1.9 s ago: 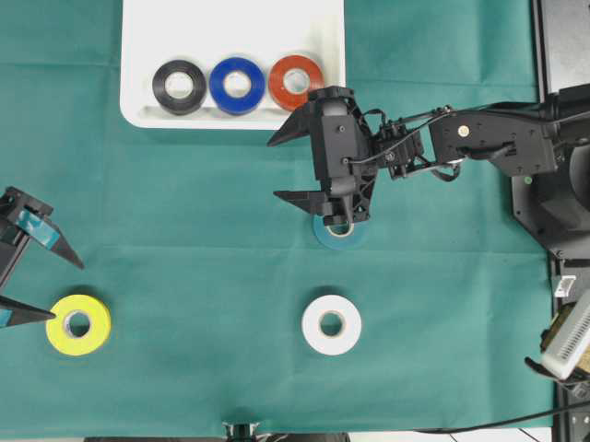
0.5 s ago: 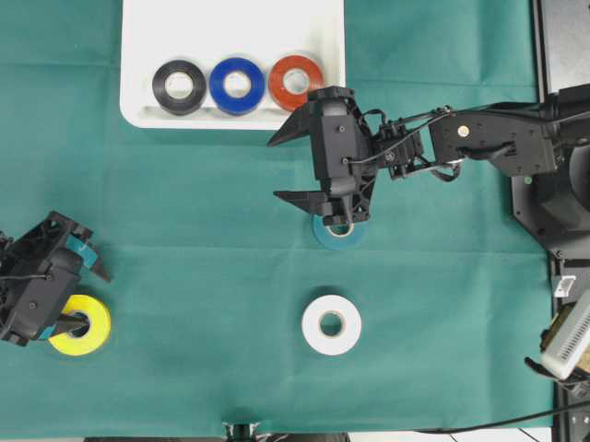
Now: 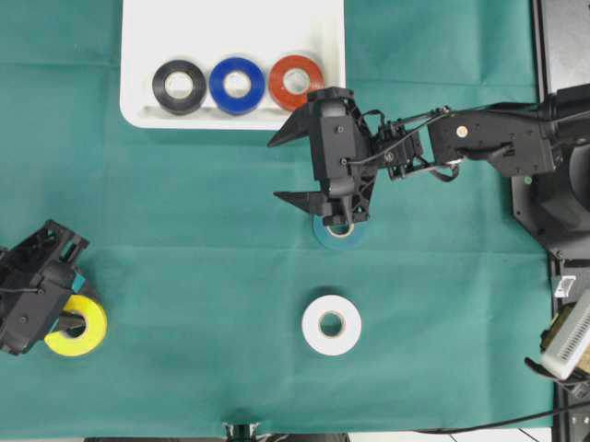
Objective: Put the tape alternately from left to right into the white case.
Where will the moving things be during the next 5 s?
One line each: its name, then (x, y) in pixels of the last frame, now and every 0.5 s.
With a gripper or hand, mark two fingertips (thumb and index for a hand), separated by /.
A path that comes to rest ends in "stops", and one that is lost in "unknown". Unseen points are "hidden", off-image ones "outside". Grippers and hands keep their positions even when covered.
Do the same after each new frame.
yellow tape roll: (75, 325) (74, 326) (71, 340) (81, 331) (116, 278) (145, 204) (158, 118) (167, 63) (176, 33) (179, 26) (181, 24)
robot's left gripper: (93, 299)/(83, 314) (92, 300)/(83, 315) (91, 313)/(80, 329) (90, 313)/(79, 329) (133, 251)/(126, 268) (152, 171)/(150, 189) (158, 82)/(161, 100) (155, 17)/(162, 33) outside/(176, 13) outside/(182, 28) outside/(174, 28)

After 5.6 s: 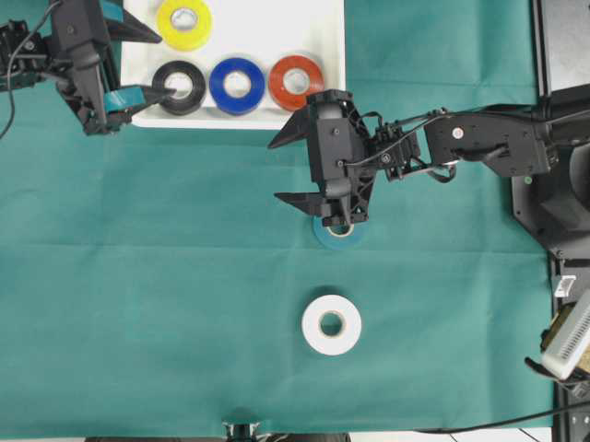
robot's left gripper: (158, 35)/(174, 95) (162, 93)/(166, 156) (163, 110)/(163, 173) (161, 110)/(162, 174) (161, 110)/(162, 174) (162, 114)/(161, 177) (162, 120)/(161, 184) stops
robot's right gripper: (278, 201)/(275, 142) (278, 200)/(275, 141) (278, 199)/(275, 140) (289, 224)/(282, 166) (304, 270)/(290, 212) (332, 328)/(306, 272) (348, 331)/(321, 277) (340, 332)/(314, 280) (328, 335)/(303, 284) (320, 319)/(309, 296) (318, 305)/(315, 298)

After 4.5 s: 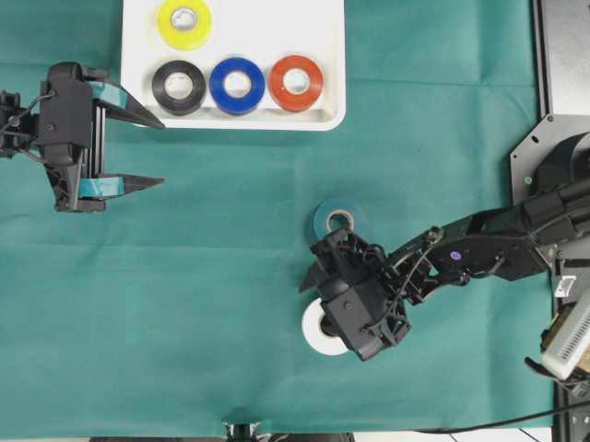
white tape roll: (331, 324) (326, 317) (322, 320) (308, 288) (278, 207) (272, 130) (281, 77) (291, 38) (296, 26) (290, 24) (287, 24)
human hand: outside outside outside outside outside outside outside outside (390, 435)/(405, 415) (400, 428)/(406, 416) outside
robot's right gripper: (321, 321)/(308, 293) (318, 306)/(315, 298) (315, 308)/(312, 301) (303, 276)/(301, 268) (273, 190)/(272, 182) (273, 105)/(275, 98) (283, 60)/(285, 53) (296, 15)/(299, 8) (301, 7)/(305, 1) (290, 28)/outside (295, 32)/outside

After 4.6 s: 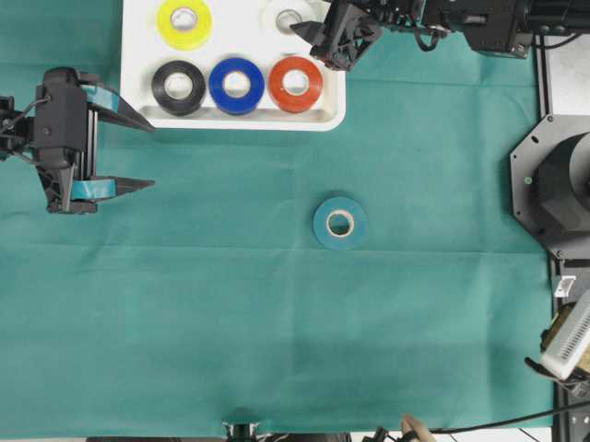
robot's left gripper: (152, 124)/(150, 186) (151, 122)/(149, 185) (151, 122)/(149, 185) (150, 122)/(149, 185) (178, 132)/(174, 195) (224, 154)/(223, 214) (264, 178)/(269, 235) (296, 189)/(305, 245) (308, 195)/(326, 245) (313, 190)/(335, 237) (320, 193)/(343, 239)
robot's right gripper: (290, 28)/outside (296, 40)/outside (307, 103)/(321, 47) (319, 125)/(330, 68) (319, 125)/(330, 68) (319, 126)/(330, 69) (319, 126)/(330, 69) (321, 127)/(331, 70) stops

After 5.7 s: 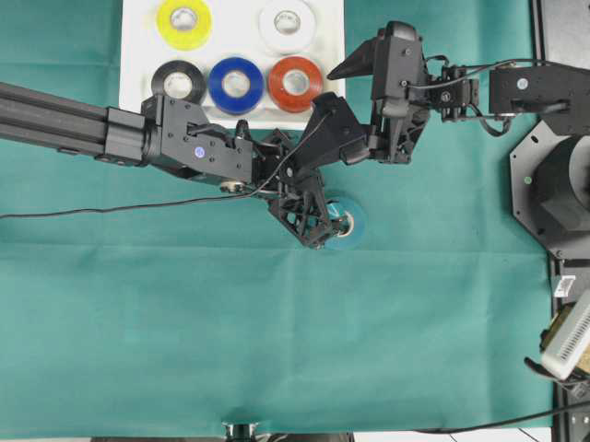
teal tape roll: (339, 223) (339, 223) (334, 223) (331, 224) (329, 224) (302, 210) (276, 163) (261, 99) (248, 45) (241, 37) (234, 29)
robot's left gripper: (321, 180)/(346, 225) (327, 196)/(335, 211) (323, 201)/(329, 213) (323, 202)/(329, 215) (323, 202)/(329, 215) (291, 195)/(297, 209) (261, 135)/(269, 148) (248, 74)/(257, 85) (232, 11)/(242, 22) outside/(234, 4) outside/(236, 17)

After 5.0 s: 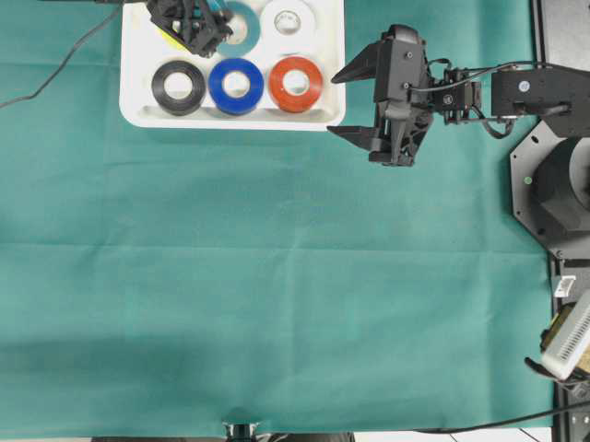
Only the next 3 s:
robot's left gripper: outside/(237, 18) outside/(244, 37) (211, 39)/(231, 94) (202, 86)/(215, 144) (197, 132)/(201, 192) (195, 131)/(197, 191) (165, 128)/(167, 190)
robot's right gripper: (330, 133)/(340, 78) (330, 133)/(340, 78) (330, 133)/(340, 78) (329, 133)/(340, 78) (330, 142)/(339, 86) (331, 146)/(339, 90) (362, 161)/(367, 103)

